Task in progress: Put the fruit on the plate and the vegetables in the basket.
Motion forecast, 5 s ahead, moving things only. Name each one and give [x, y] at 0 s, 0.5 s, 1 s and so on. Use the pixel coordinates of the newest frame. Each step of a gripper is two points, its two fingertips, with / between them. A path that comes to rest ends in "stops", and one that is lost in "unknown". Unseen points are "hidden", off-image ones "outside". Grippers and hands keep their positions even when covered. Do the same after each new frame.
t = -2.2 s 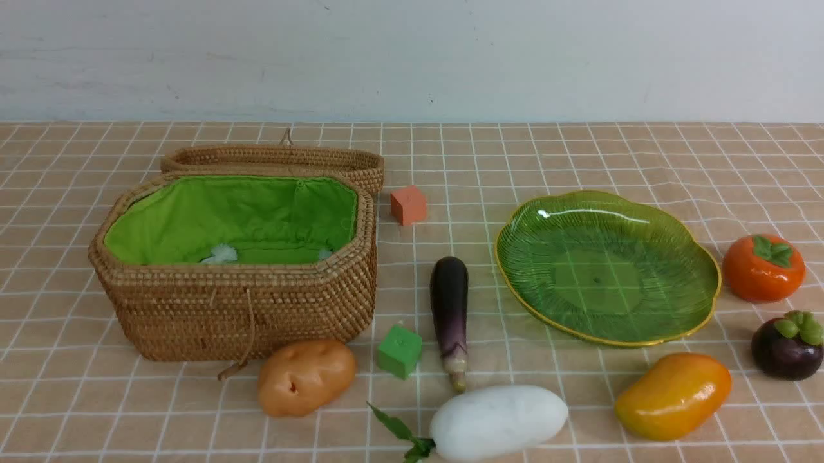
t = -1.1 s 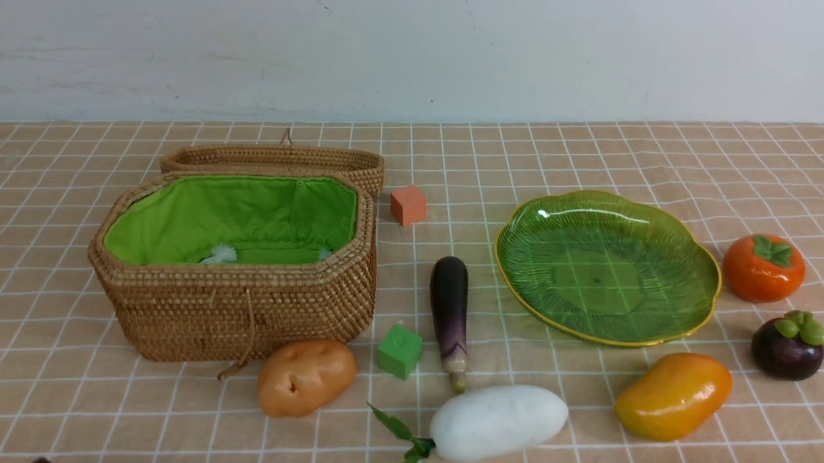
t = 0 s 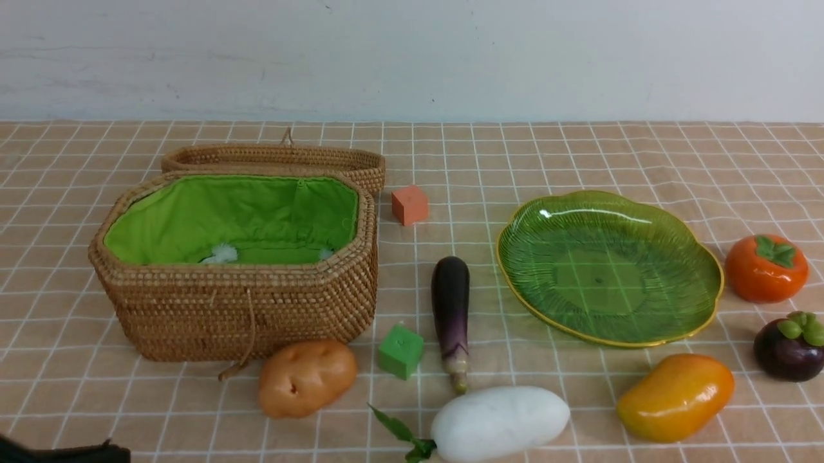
brown potato: [306, 377] [306, 377] [306, 377] [306, 377] [306, 377] [283, 350] [224, 273] [184, 227] hidden [221, 261] [221, 261]
robot's left gripper: outside [247, 428]/[247, 428] [318, 348]/[338, 404] [338, 349]/[345, 410] [320, 363]/[327, 418] [311, 354]/[329, 414] [211, 142]/[243, 202] [208, 172]/[231, 225] [231, 184]/[268, 228] [501, 419]/[509, 437] [532, 386]/[543, 442]

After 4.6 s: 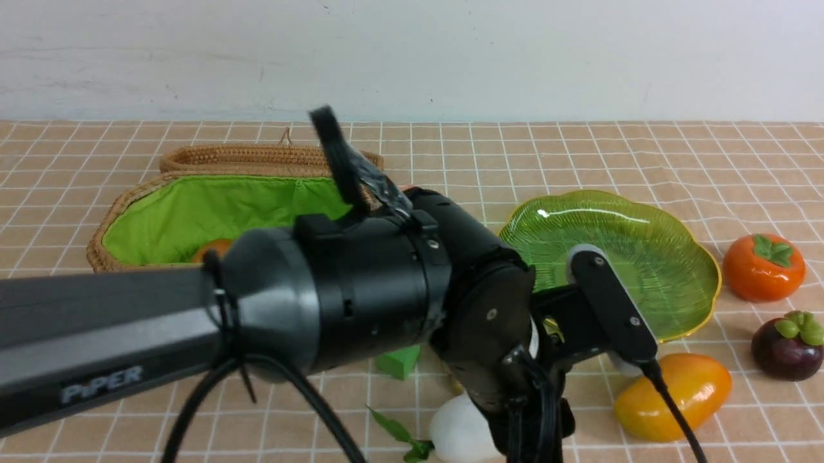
white radish with green leaves: [489, 423] [494, 419] [484, 385] [355, 262] [284, 249] [255, 248] [276, 258] hidden [276, 258] stops
purple eggplant: [451, 318] [451, 318] hidden [451, 318] [451, 318] [451, 318] [451, 318] [454, 314] [462, 274] [351, 209] [254, 210]
robot's left gripper: [525, 400]/[540, 439] [528, 387]/[541, 441] [528, 342]/[544, 399] [420, 206]/[437, 268] [263, 148]/[282, 197] [250, 164]/[295, 204] [487, 299]/[498, 305] [435, 301]/[475, 319] [443, 291]/[474, 306] [370, 147]/[391, 188] [240, 179]/[252, 217]

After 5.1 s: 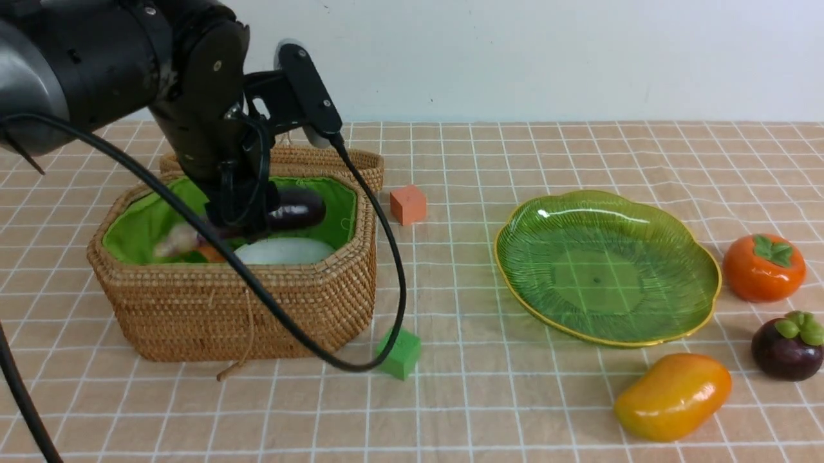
yellow-orange mango: [673, 396] [673, 396] [673, 396] [673, 396] [696, 410] [716, 406] [721, 324] [671, 261] [607, 268] [601, 275] [600, 275]
robot's left gripper: [230, 169]/[252, 218] [267, 103]/[270, 105] [212, 400]/[212, 400] [173, 409]/[173, 409] [173, 414]/[173, 414] [173, 414]/[173, 415] [173, 415]/[173, 415] [173, 402]/[174, 402] [171, 395]/[171, 395] stops
robot's right gripper: outside outside [763, 352]/[798, 351] [644, 356]/[715, 384] [638, 401]/[702, 424] [669, 423]/[739, 440] [697, 394]/[773, 412] [614, 223]/[673, 230] [580, 255]/[641, 262] [794, 309]/outside [752, 331]/[818, 352]

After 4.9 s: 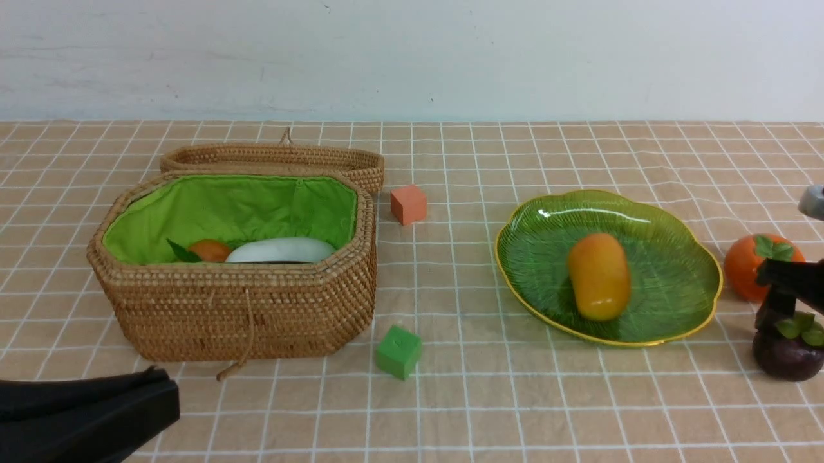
yellow-orange mango: [600, 275] [600, 275] [600, 275] [600, 275] [570, 266] [576, 268] [579, 269] [577, 269] [574, 269] stops
dark purple mangosteen: [788, 346] [788, 346] [805, 352] [700, 244] [651, 295] [645, 290] [643, 289] [644, 295] stops
orange persimmon: [764, 268] [764, 268] [764, 268] [764, 268] [764, 268] [764, 268] [759, 265] [756, 259] [746, 252] [709, 246] [673, 239]
robot's left gripper: [171, 393]/[172, 394] [171, 393]/[173, 396] [171, 393]/[173, 396] [171, 387]/[174, 391] [171, 382]/[174, 387] [170, 379]/[174, 385] [170, 385]/[175, 393] [168, 382]/[175, 392] [166, 365]/[175, 378] [156, 347]/[166, 360] [156, 347]/[166, 360]
robot's right gripper: [759, 320]/outside [746, 344]/[805, 364] [762, 346]/outside [652, 236]/[706, 243] [619, 270]/[678, 275] [793, 240]/outside [759, 243]/[800, 278] [725, 244]/[763, 275] [771, 185]/[811, 209] [623, 200]/[661, 214] [642, 201]/[690, 214]

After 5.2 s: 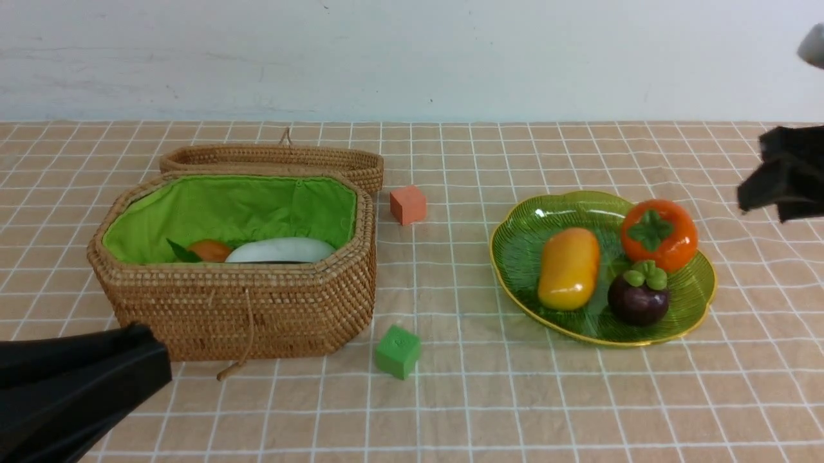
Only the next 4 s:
robot's left gripper: [155, 345]/[165, 358] [137, 445]/[137, 445] outside outside outside outside [51, 456]/[51, 456] outside outside
robot's right gripper: [731, 195]/[769, 205] outside outside outside outside stops

